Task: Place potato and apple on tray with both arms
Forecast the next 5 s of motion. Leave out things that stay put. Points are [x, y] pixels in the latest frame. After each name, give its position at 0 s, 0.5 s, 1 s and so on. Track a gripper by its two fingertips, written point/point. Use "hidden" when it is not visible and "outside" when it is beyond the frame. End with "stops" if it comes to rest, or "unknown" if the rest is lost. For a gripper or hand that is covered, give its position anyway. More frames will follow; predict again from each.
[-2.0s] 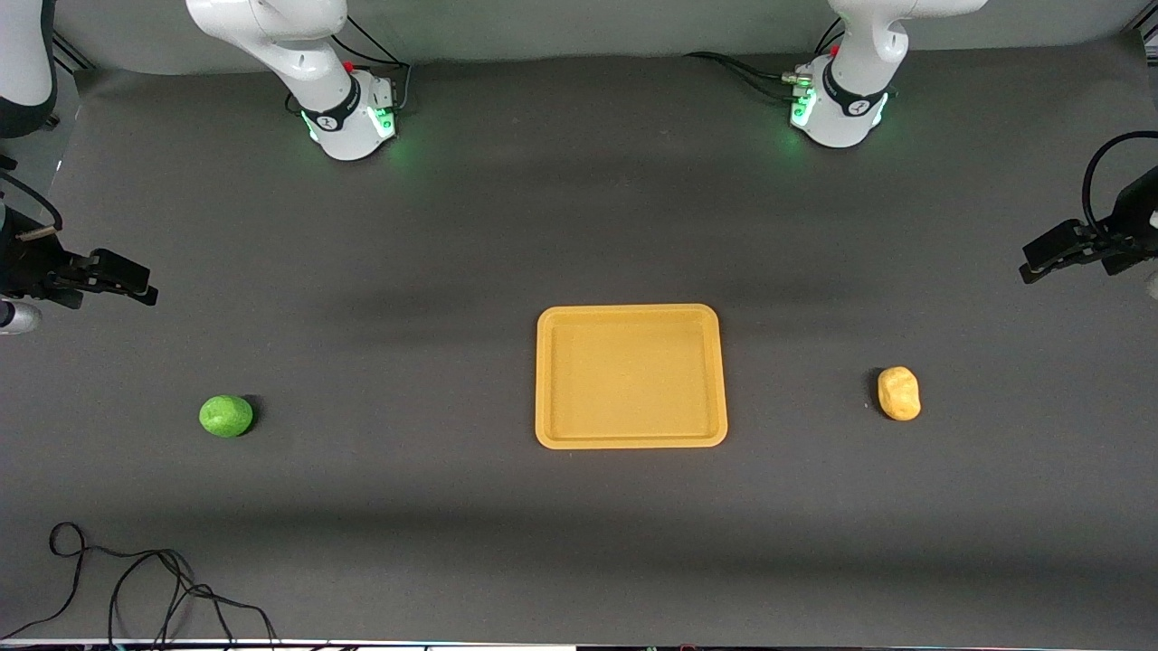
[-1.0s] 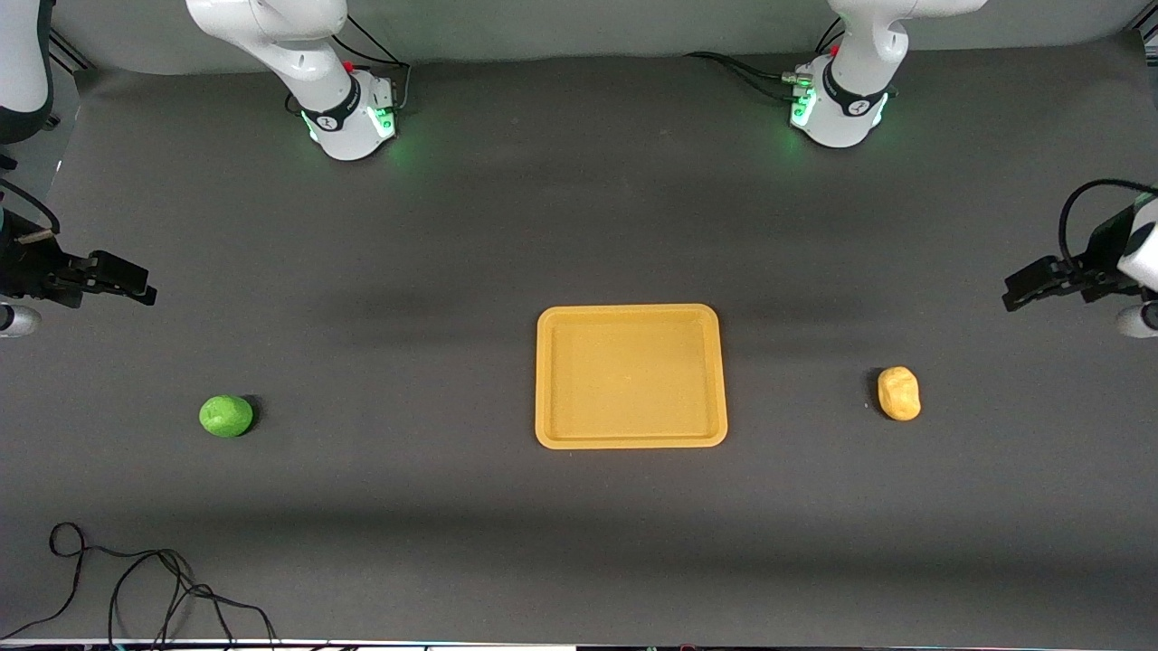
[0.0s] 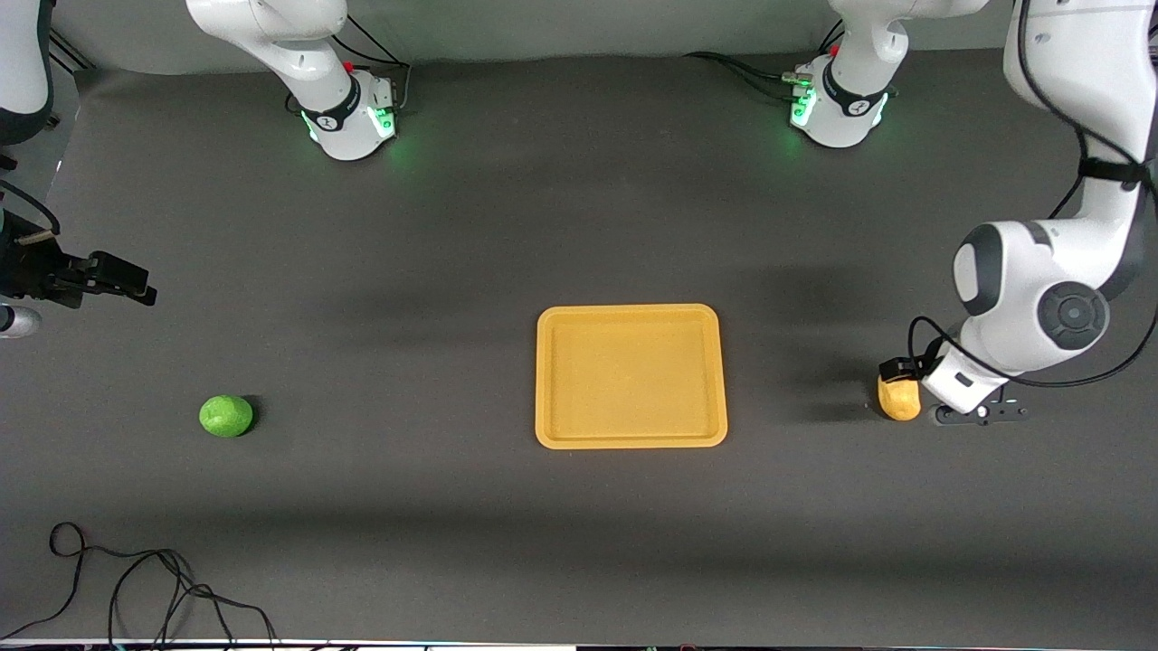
yellow potato: [899, 392] [899, 392] [901, 388] [802, 371] hidden hidden hidden [684, 367] stops
robot's left gripper: [888, 378]/[937, 374] [874, 391]/[916, 389] [893, 390]/[928, 389] [778, 368]/[814, 367] [664, 362]/[697, 362] [664, 365]/[695, 363] [662, 368]/[702, 366] [691, 366]/[745, 361] [851, 335]/[916, 327] [956, 289]/[1026, 284] [973, 283]/[1043, 278]
robot's right gripper: [83, 301]/[150, 299] [83, 301]/[150, 299] [82, 301]/[150, 299] [81, 301]/[149, 299] [81, 301]/[148, 300] [76, 302]/[145, 300] [22, 356]/[92, 343] [136, 408]/[189, 399] [173, 410]/[221, 403] [192, 415]/[238, 410] [195, 423]/[231, 419]

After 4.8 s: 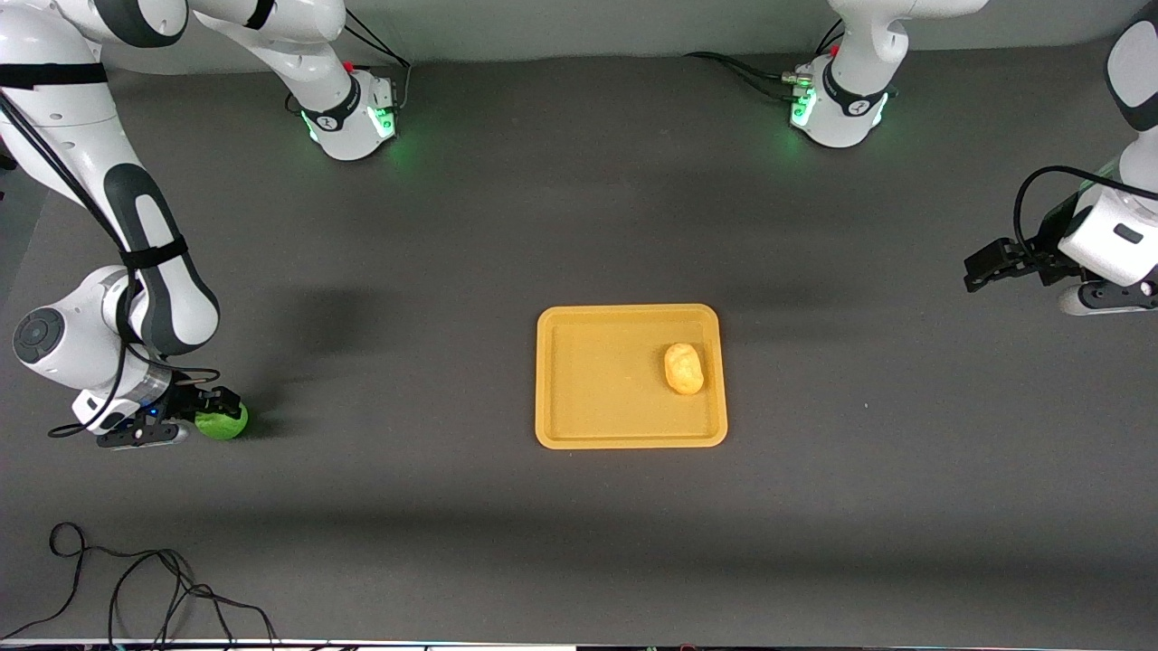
green apple: [221, 416] [205, 434] [254, 417] [468, 374] [536, 376] [604, 378] stops
robot's left gripper: [971, 286]/[1040, 279] [983, 299]/[1055, 294] [974, 308]/[1045, 305] [990, 304]/[1060, 300] [989, 296]/[1060, 293] [989, 300]/[1059, 297] [1003, 314]/[1076, 312] stops
robot's right gripper: [199, 418]/[236, 414] [182, 438]/[220, 430] [229, 419]/[274, 415] [440, 366]/[483, 375] [578, 351]/[618, 357] [596, 373]/[633, 376] [591, 375]/[630, 377] [580, 362]/[630, 367] [482, 331]/[545, 338] [257, 340]/[332, 337] [90, 312]/[165, 310]

